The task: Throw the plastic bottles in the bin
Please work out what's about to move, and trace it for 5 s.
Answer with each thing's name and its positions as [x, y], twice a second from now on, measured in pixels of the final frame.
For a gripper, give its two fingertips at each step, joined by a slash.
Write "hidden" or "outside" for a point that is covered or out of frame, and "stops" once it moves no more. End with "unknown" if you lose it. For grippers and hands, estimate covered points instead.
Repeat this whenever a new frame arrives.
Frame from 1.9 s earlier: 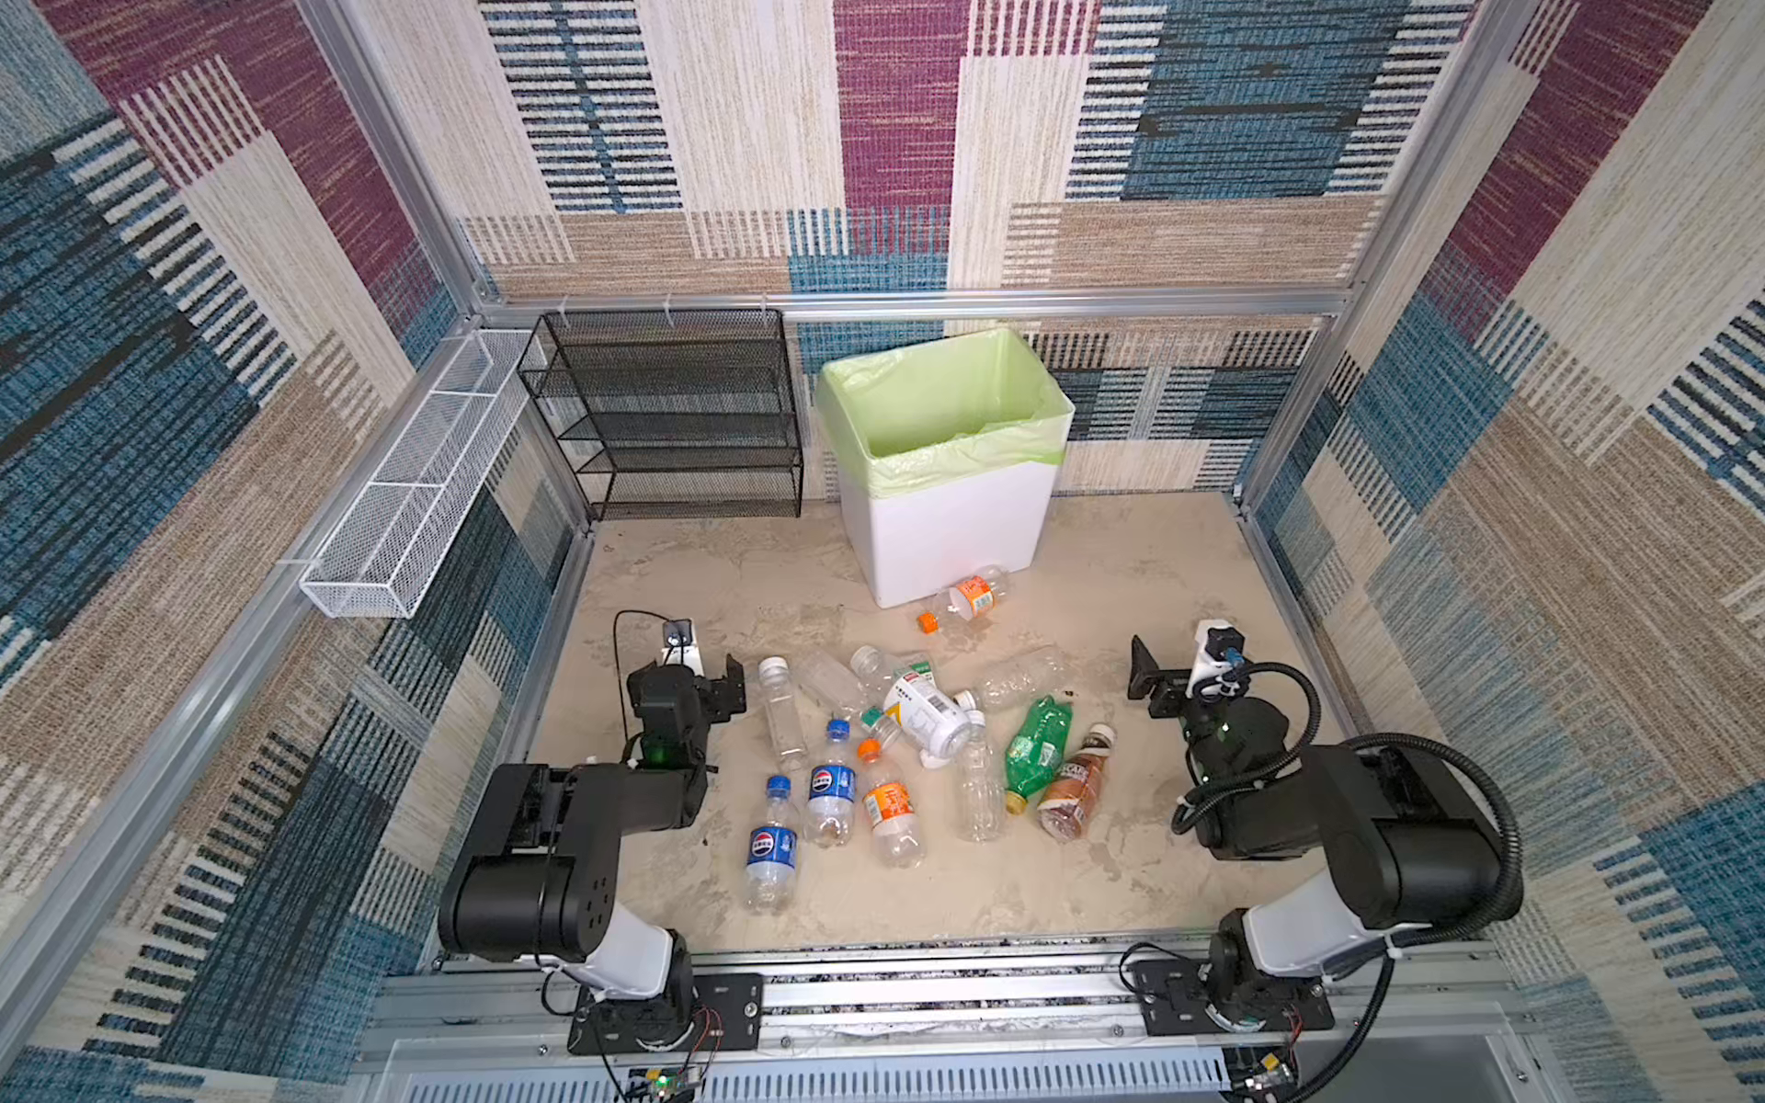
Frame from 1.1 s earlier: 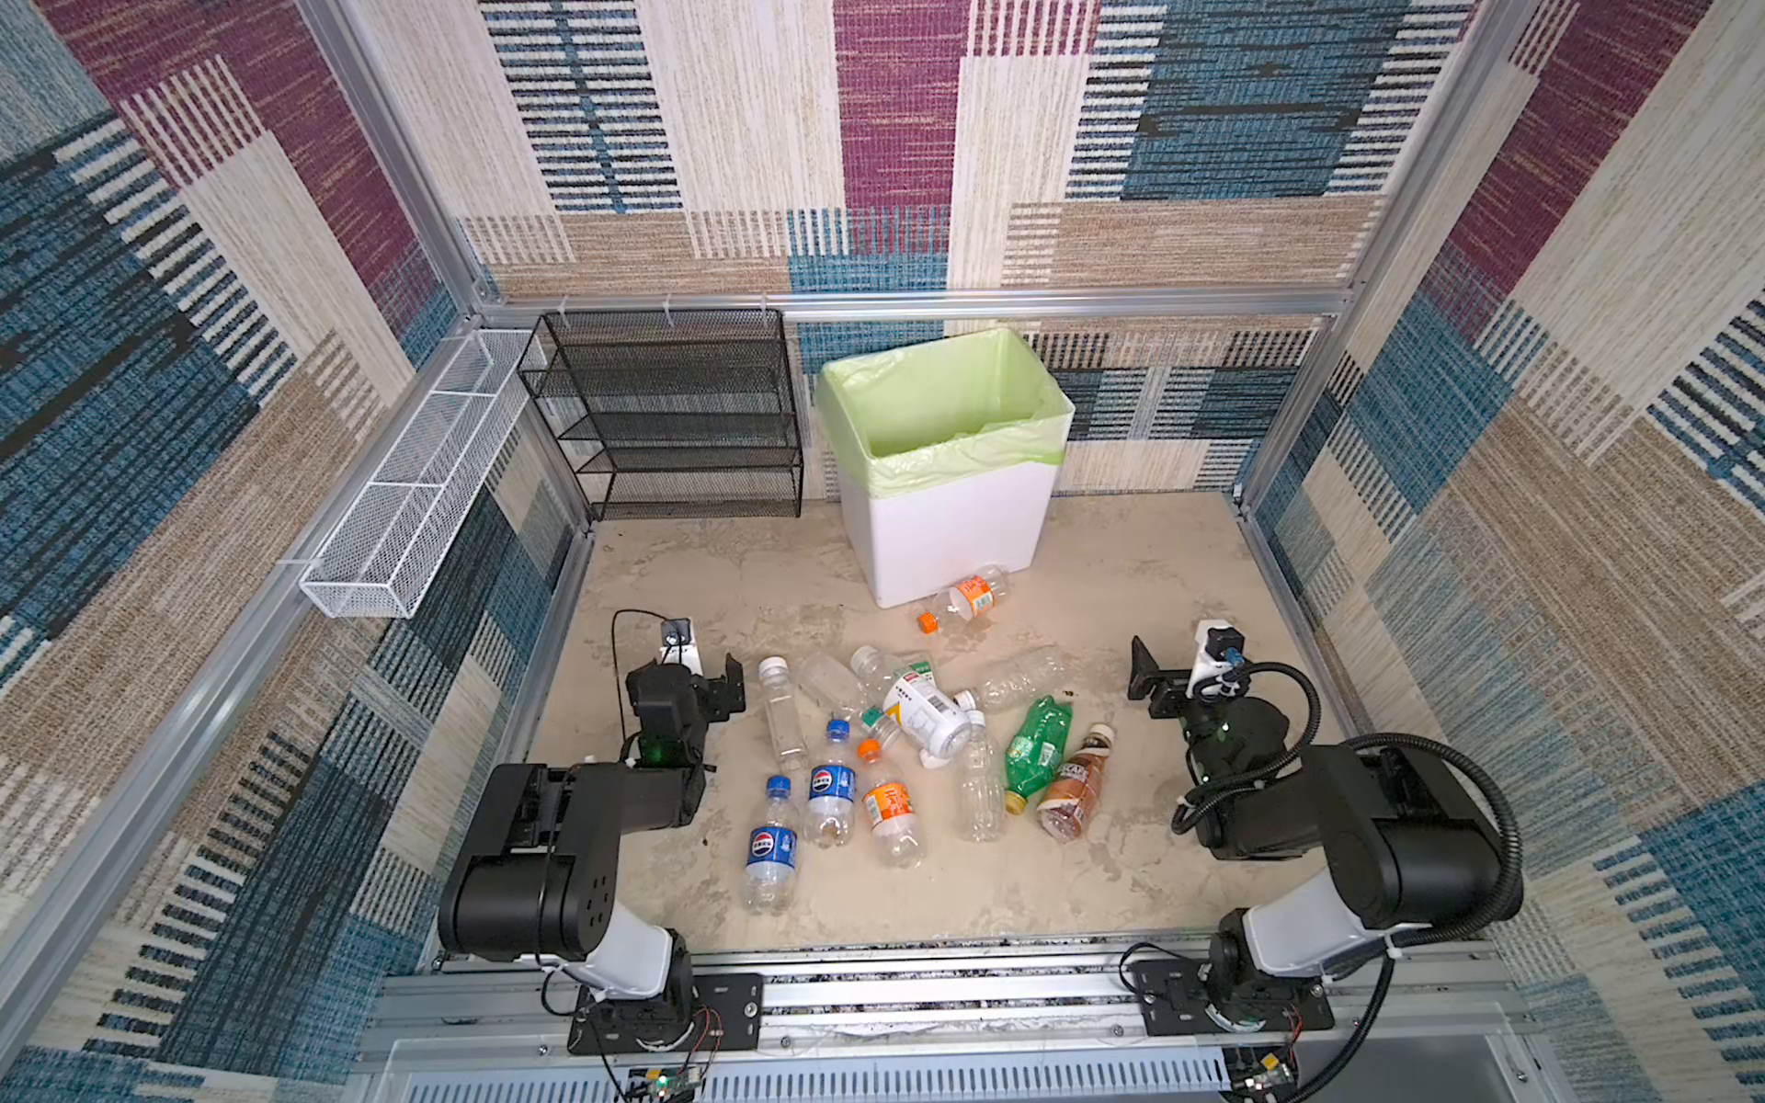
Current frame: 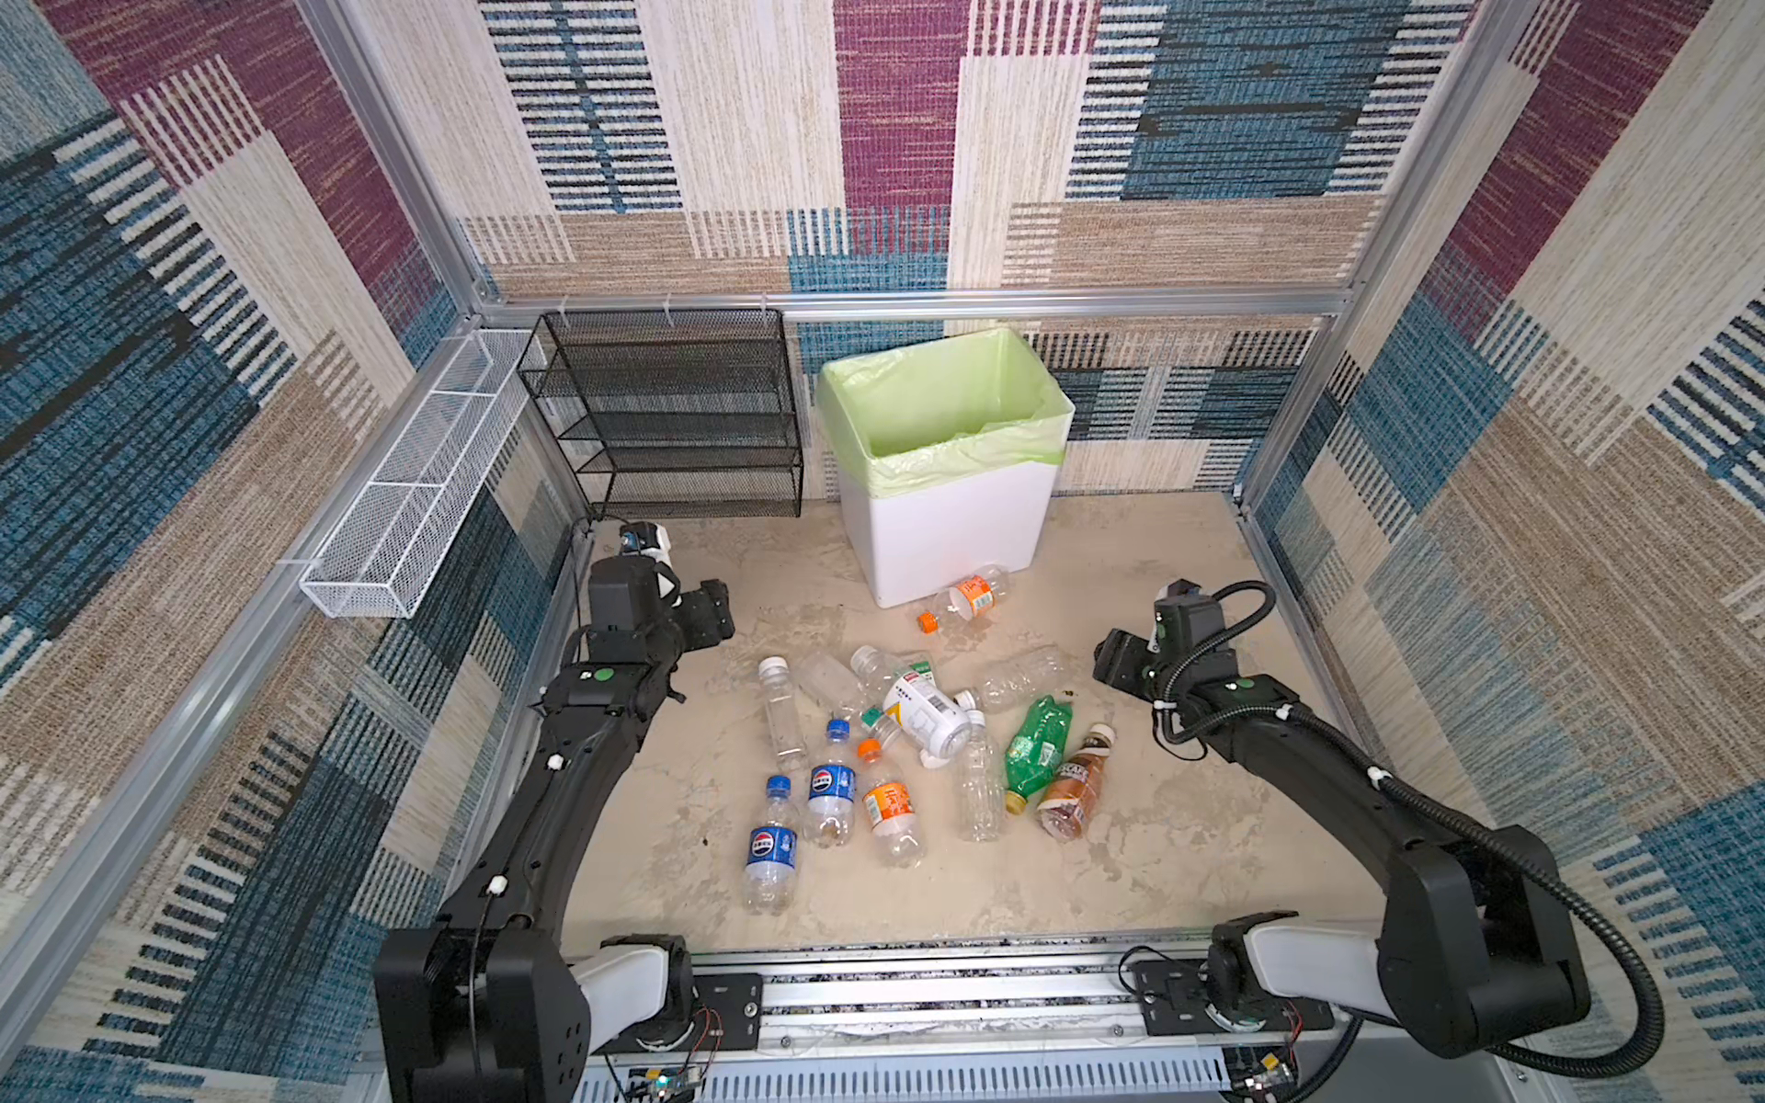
brown tea bottle: [1076, 786] [1076, 786] [1080, 790] [1109, 720] [1170, 601] [1250, 462] [1104, 376] hidden hidden hidden hidden
left gripper: [689, 587]/[723, 582] [711, 593]/[742, 587] [711, 593]/[744, 587] [713, 593]/[745, 587] [717, 608]/[748, 606] [722, 634]/[752, 638] [730, 639]/[759, 646] [738, 643]/[766, 652] [756, 650]/[782, 664] [775, 668]/[811, 685] [767, 690]/[805, 698]
right gripper: [1098, 651]/[1125, 634] [1070, 750]/[1109, 731] [1068, 768]/[1106, 754] [1095, 708]/[1135, 696] [1149, 594]/[1198, 590] [1215, 457]/[1277, 466] [1094, 310]/[1162, 297] [1046, 306]/[1113, 290] [1074, 423]/[1135, 420] [1091, 510]/[1142, 512] [1097, 521]/[1144, 524]

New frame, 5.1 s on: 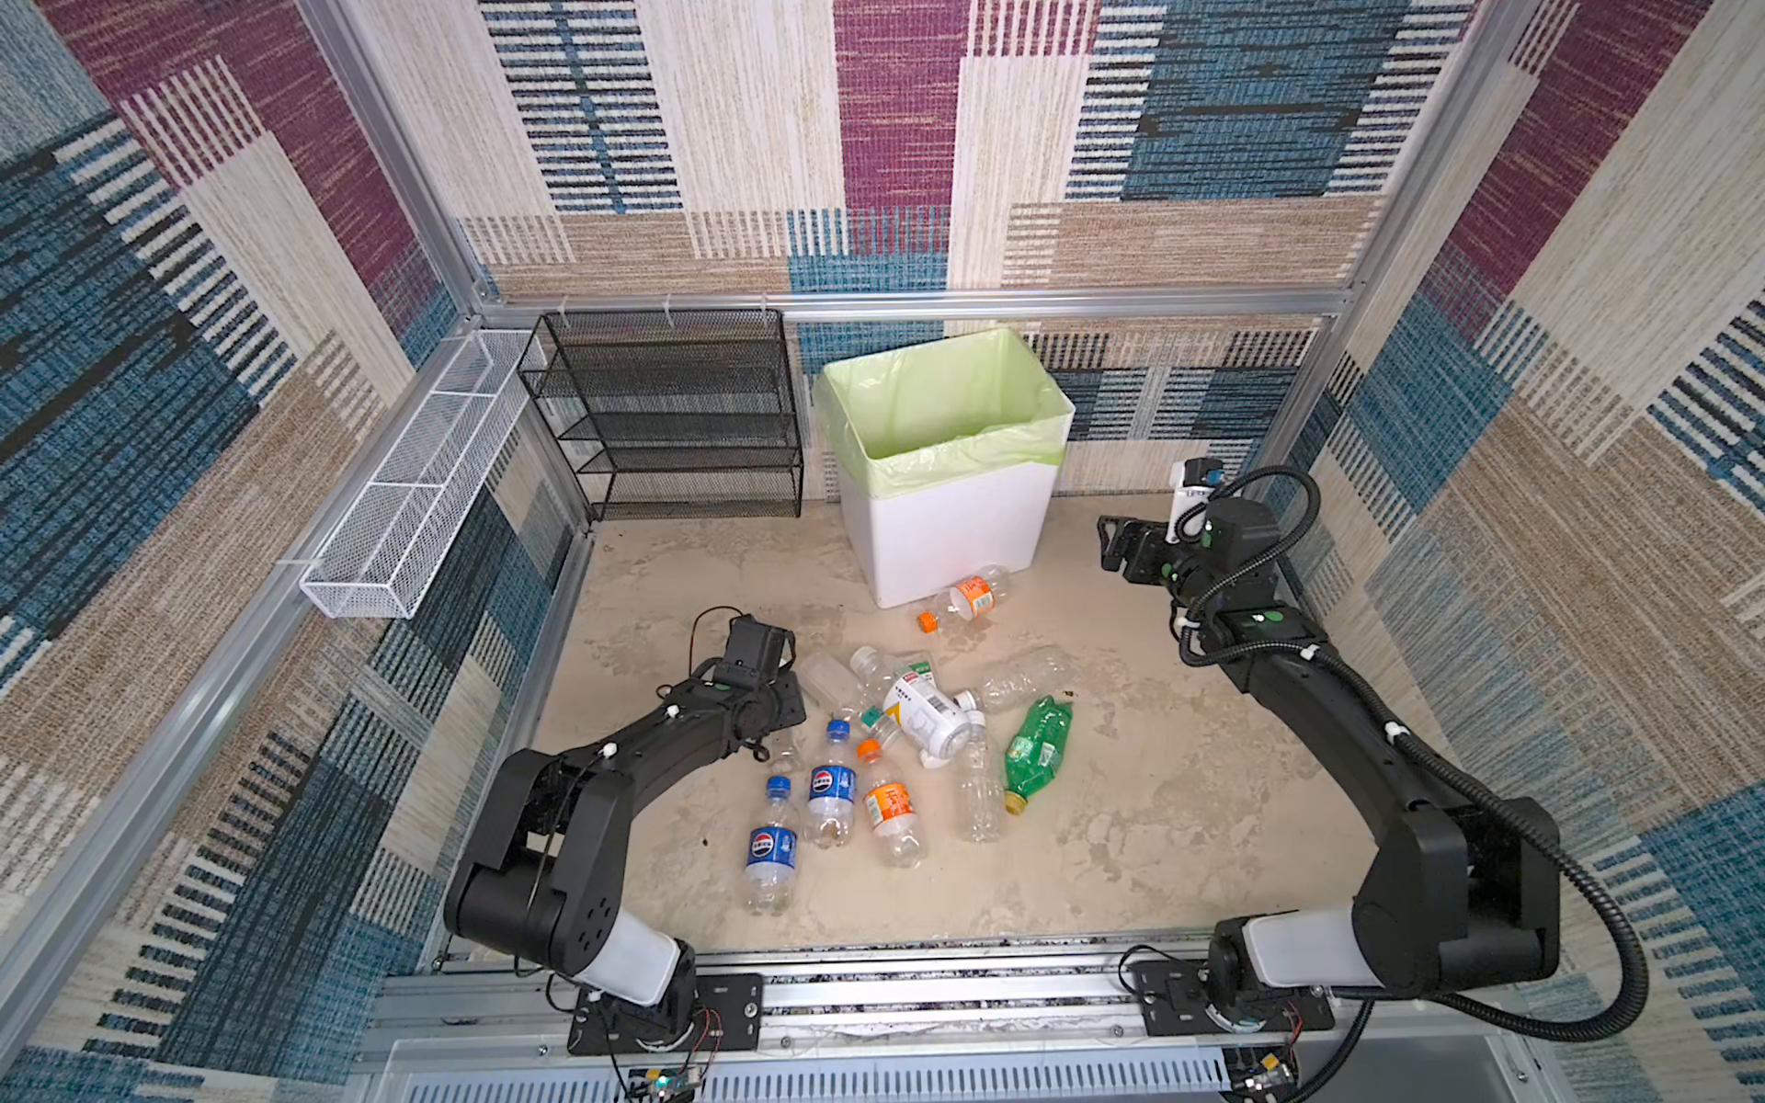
square clear bottle with white cap: [778, 714] [775, 703] [750, 620] [742, 488] [796, 295] [935, 447] hidden hidden hidden hidden hidden
bottle with white and yellow label: [913, 700] [913, 700] [913, 700] [913, 700] [913, 700] [913, 700] [913, 700] [913, 700] [913, 700] [913, 684] [985, 560]
left gripper: [764, 695]/[803, 700] [758, 687]/[800, 689] [727, 615]/[769, 609] [708, 489]/[761, 485] [751, 286]/[811, 280] [832, 278]/[892, 275] [784, 403]/[820, 398] [718, 534]/[749, 533] [701, 554]/[731, 557] stops
right gripper: [1098, 521]/[1144, 524] [1103, 516]/[1147, 521] [1107, 510]/[1151, 519] [1118, 514]/[1164, 522] [1116, 515]/[1163, 523] [1094, 540]/[1142, 548] [1006, 587]/[1057, 577] [907, 699]/[945, 669] [888, 717]/[927, 687] [899, 700]/[935, 673] [968, 590]/[1012, 574]

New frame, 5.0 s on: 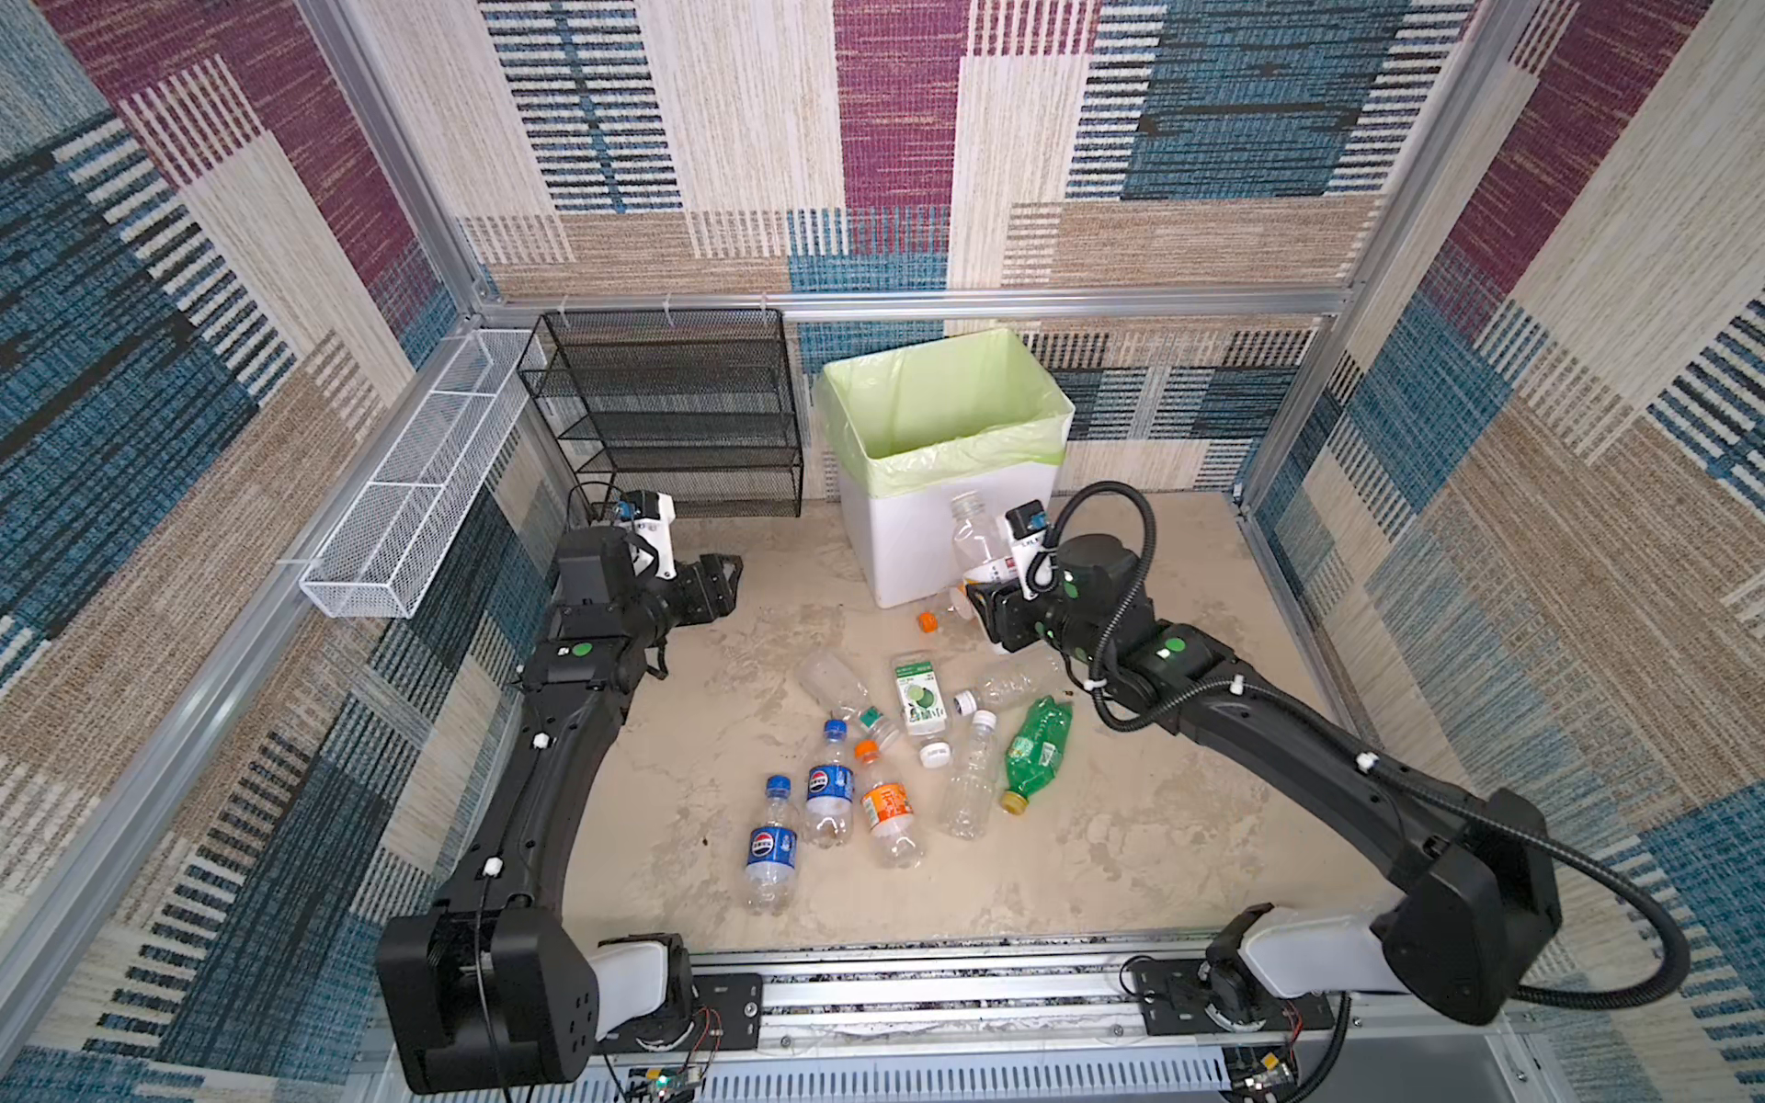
bottle with white and yellow label: [985, 560] [1126, 501] [1180, 420] [1004, 290] hidden hidden hidden hidden hidden hidden hidden
left gripper: [709, 560]/[742, 560] [714, 560]/[747, 558] [716, 574]/[750, 572] [714, 628]/[747, 626] [711, 659]/[742, 665] [720, 692]/[753, 700] [750, 736]/[780, 753] [742, 758]/[772, 786] [753, 780]/[789, 805] [749, 800]/[790, 813] [745, 819]/[791, 822]
right gripper: [968, 590]/[1012, 574] [1081, 517]/[1138, 531] [1119, 431]/[1185, 458] [966, 312]/[1033, 306] [1020, 240]/[1106, 221] [1037, 339]/[1120, 320] [1059, 485]/[1133, 472] [1042, 540]/[1111, 529] [1051, 532]/[1111, 532] [1063, 534]/[1121, 535] [1076, 535]/[1131, 538]

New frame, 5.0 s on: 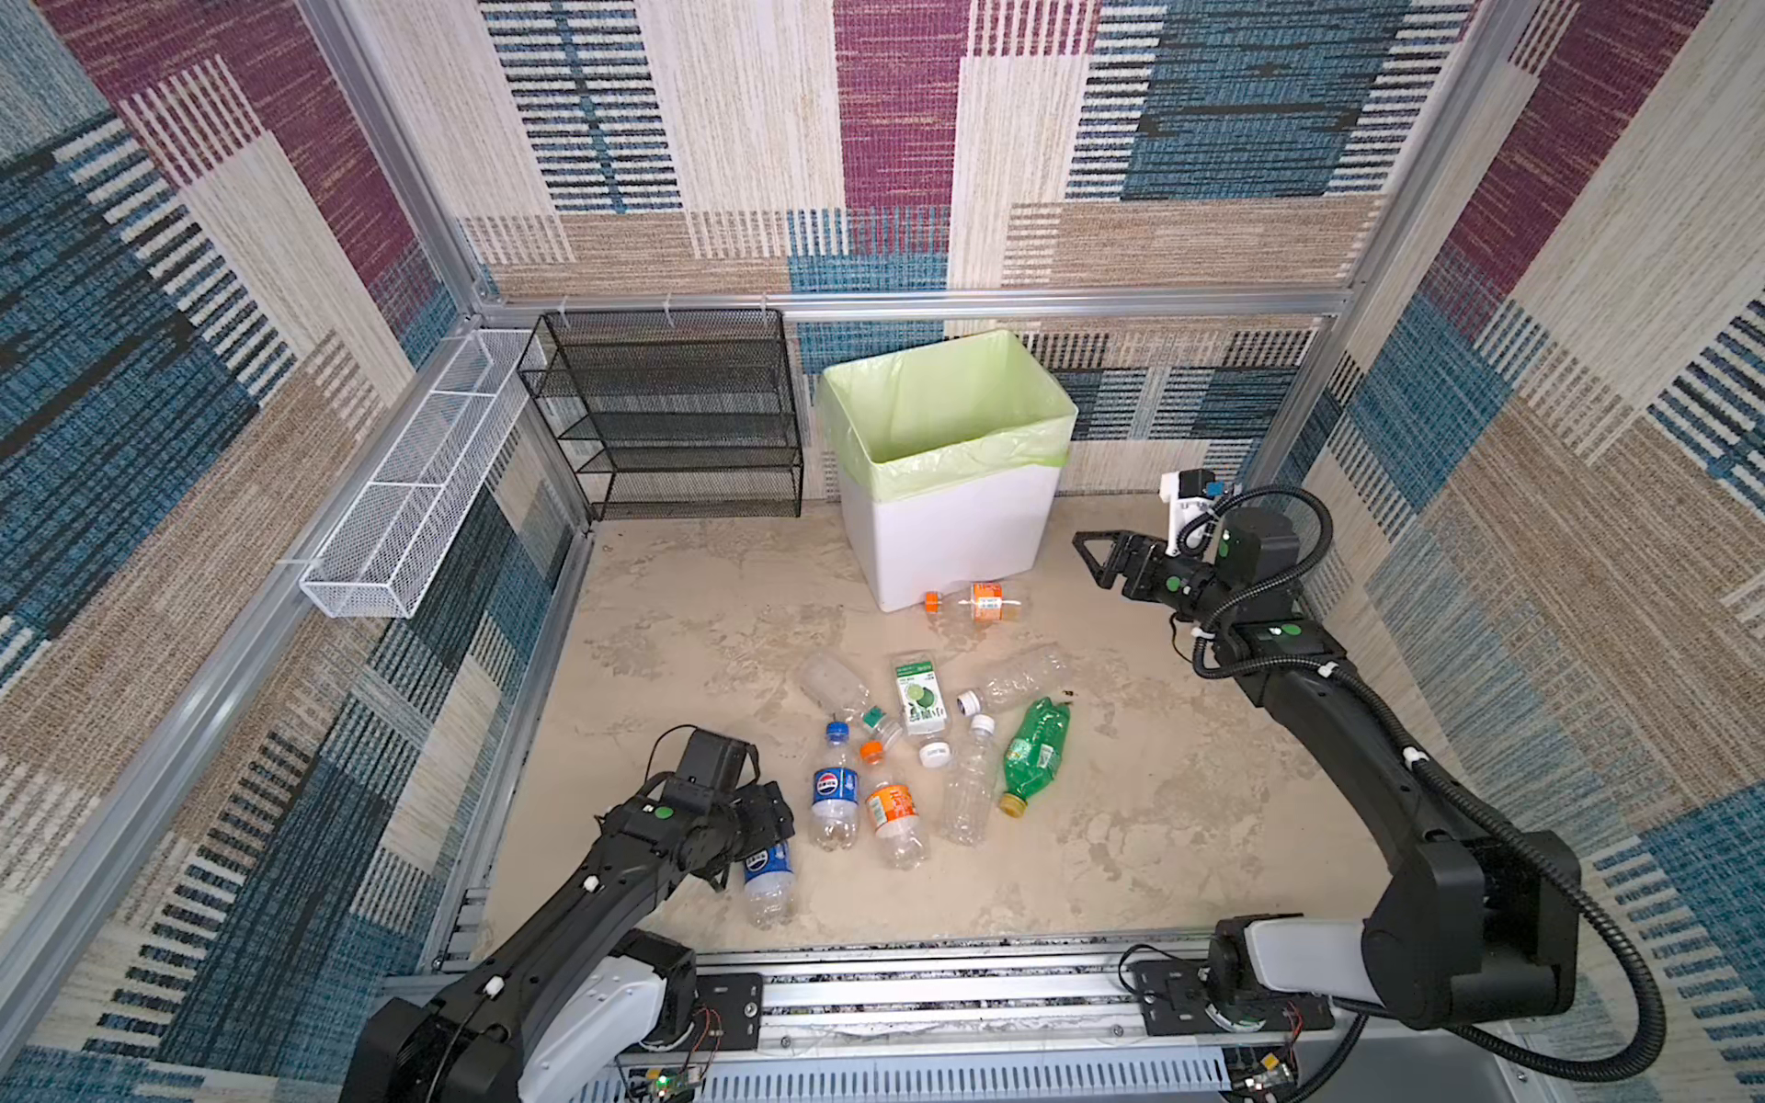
blue-label Pepsi bottle: [767, 858] [772, 841] [764, 750] [757, 603] [763, 477] [872, 346] hidden hidden hidden hidden hidden
left gripper: [745, 819]/[791, 822] [750, 805]/[794, 805] [739, 714]/[786, 709] [728, 573]/[786, 566] [719, 456]/[788, 455] [832, 285]/[901, 294] [832, 281]/[907, 295] [779, 449]/[830, 449] [760, 580]/[795, 575] stops
right gripper: [1076, 535]/[1131, 538] [1076, 554]/[1125, 551] [1084, 546]/[1131, 546] [1095, 558]/[1142, 561] [1104, 559]/[1153, 567] [1086, 555]/[1138, 561] [1066, 567]/[1118, 571] [1051, 657]/[1090, 645] [1030, 725]/[1068, 702] [1015, 724]/[1063, 712] [1030, 732]/[1072, 727]

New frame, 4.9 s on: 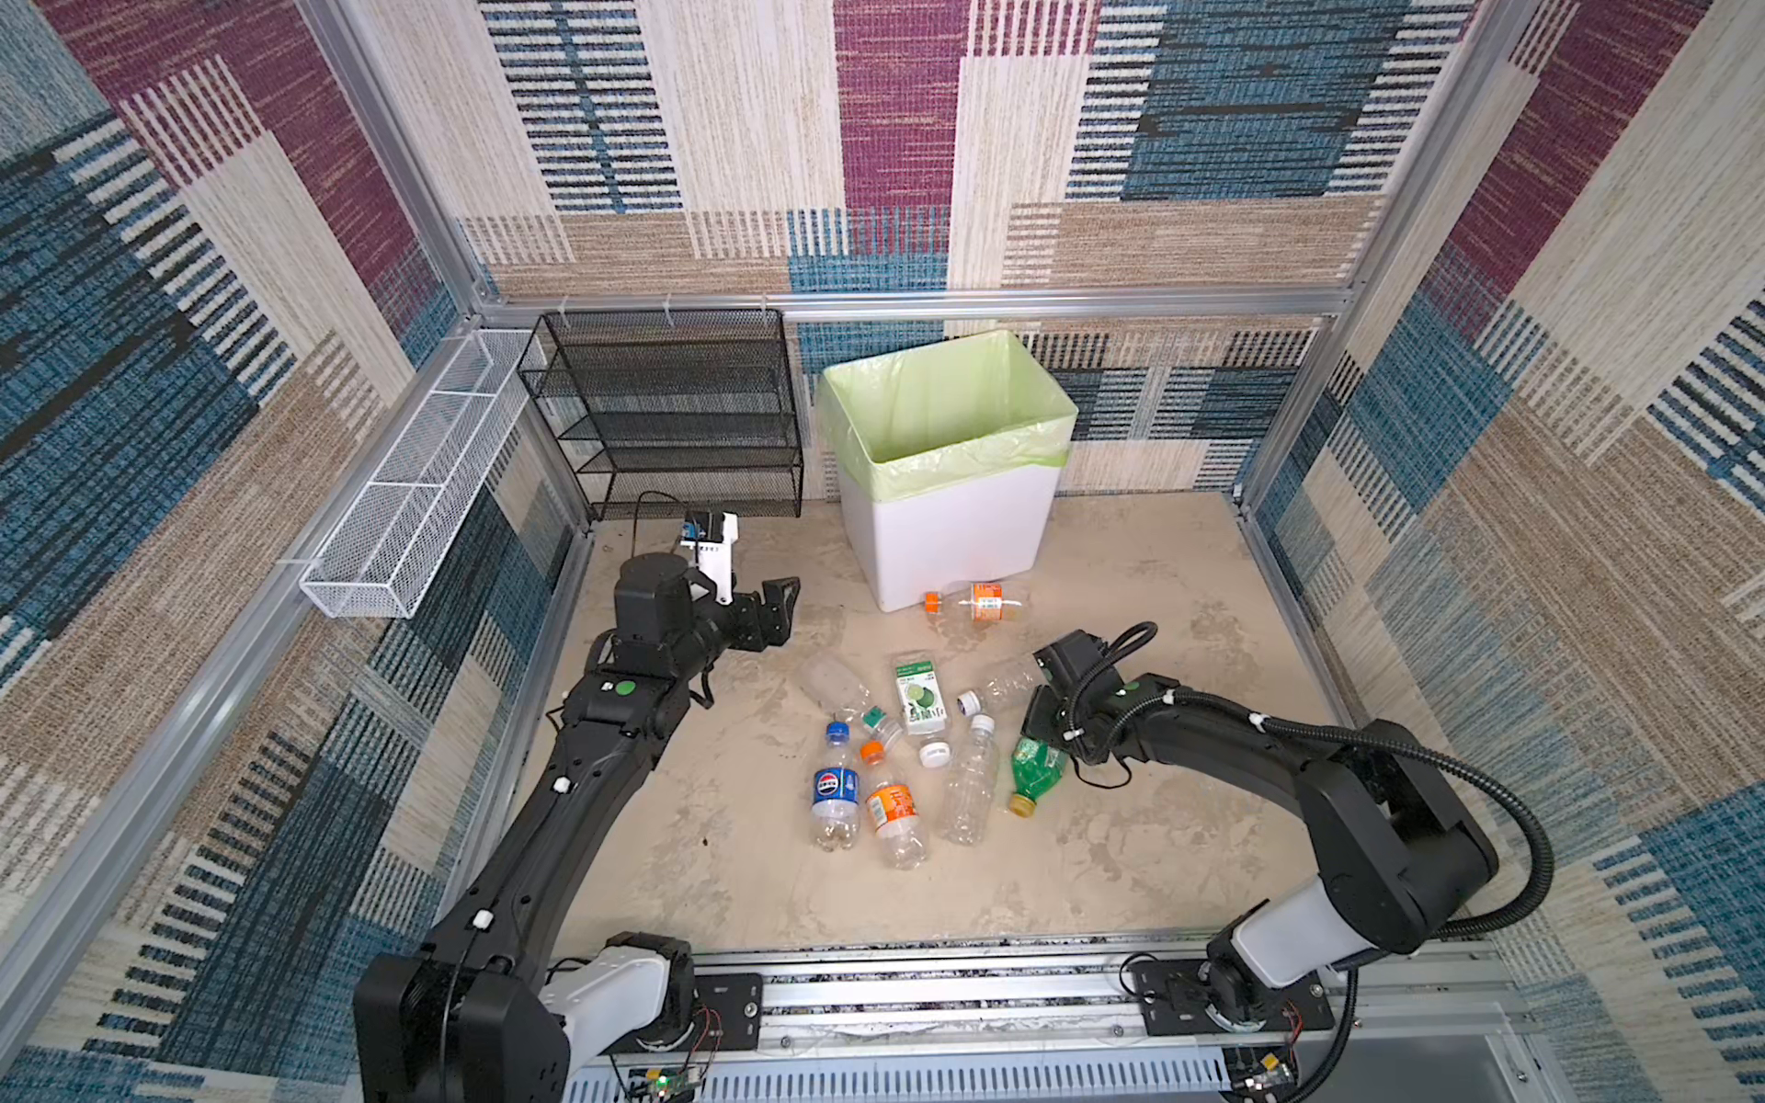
green soda bottle: [1042, 753] [1070, 757] [1079, 758] [1105, 671] [1189, 520] [1187, 355] hidden hidden hidden hidden hidden
left gripper: [764, 585]/[800, 579] [766, 585]/[802, 579] [767, 586]/[803, 581] [768, 589]/[804, 585] [773, 607]/[812, 604] [777, 635]/[816, 633] [779, 647]/[816, 648] [793, 652]/[825, 663] [815, 642]/[843, 670] [830, 657]/[867, 644] [832, 667]/[875, 643]
right gripper: [1026, 731]/[1067, 725] [1048, 737]/[1091, 735] [1056, 741]/[1100, 739] [1086, 659]/[1128, 656] [1165, 510]/[1225, 525] [1157, 351]/[1231, 370] [1046, 303]/[1121, 306] [1056, 401]/[1122, 403] [1093, 515]/[1141, 524] [1106, 535]/[1151, 546] [1118, 531]/[1162, 542]

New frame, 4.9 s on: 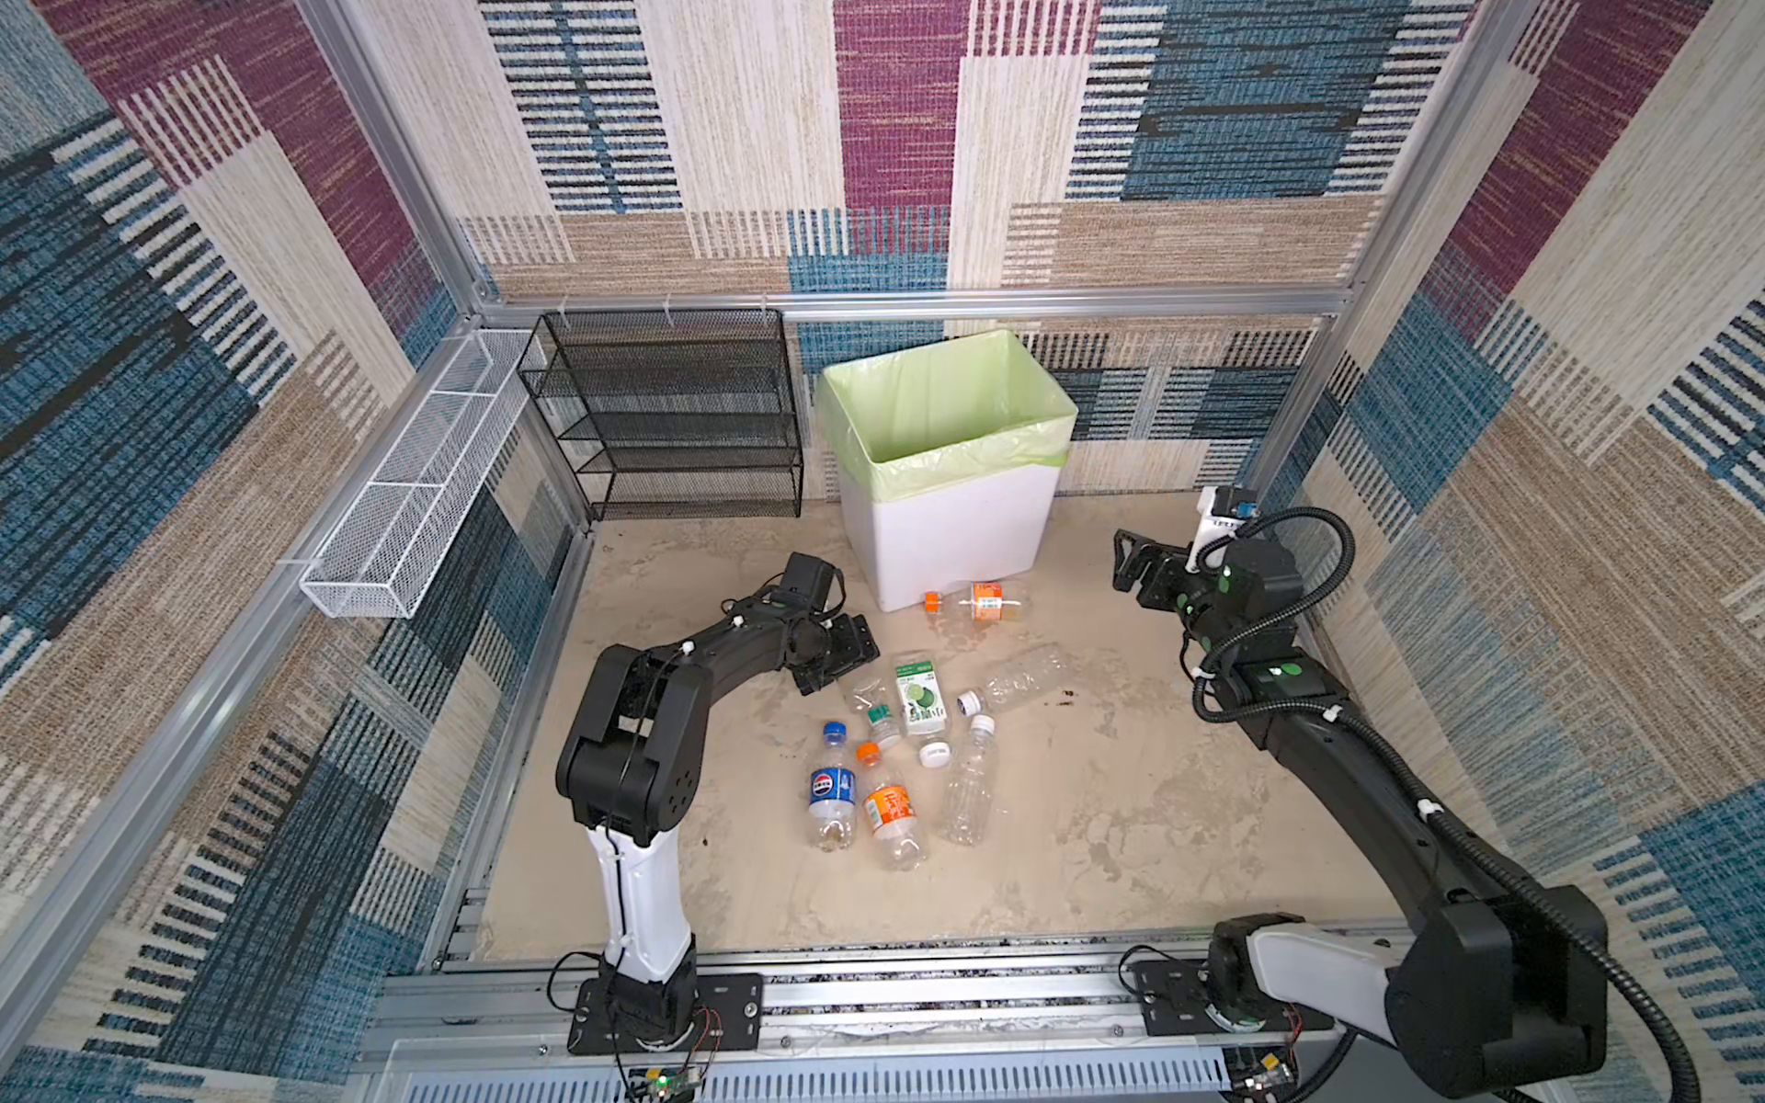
clear bottle with green neck band: [858, 684] [855, 675] [850, 662] [813, 595] [766, 514] [806, 300] [925, 403] hidden hidden hidden hidden
blue-label Pepsi bottle: [830, 789] [803, 790] [780, 791] stops
orange-label bottle: [888, 808] [879, 815] [870, 822] [855, 829] stops
left gripper: [833, 670]/[877, 645] [830, 657]/[871, 636] [826, 640]/[866, 623] [786, 577]/[835, 563] [734, 516]/[791, 503] [760, 299]/[829, 292] [842, 277]/[910, 274] [810, 394]/[856, 389] [749, 543]/[783, 544] [727, 575]/[761, 578] [718, 576]/[753, 579]
right gripper: [1117, 532]/[1161, 543] [1121, 528]/[1164, 540] [1125, 522]/[1166, 536] [1121, 539]/[1163, 550] [1126, 546]/[1169, 557] [1135, 535]/[1179, 550] [1134, 534]/[1178, 549] [1094, 581]/[1131, 580] [1046, 661]/[1076, 638] [1020, 664]/[1058, 685] [1008, 657]/[1050, 709]

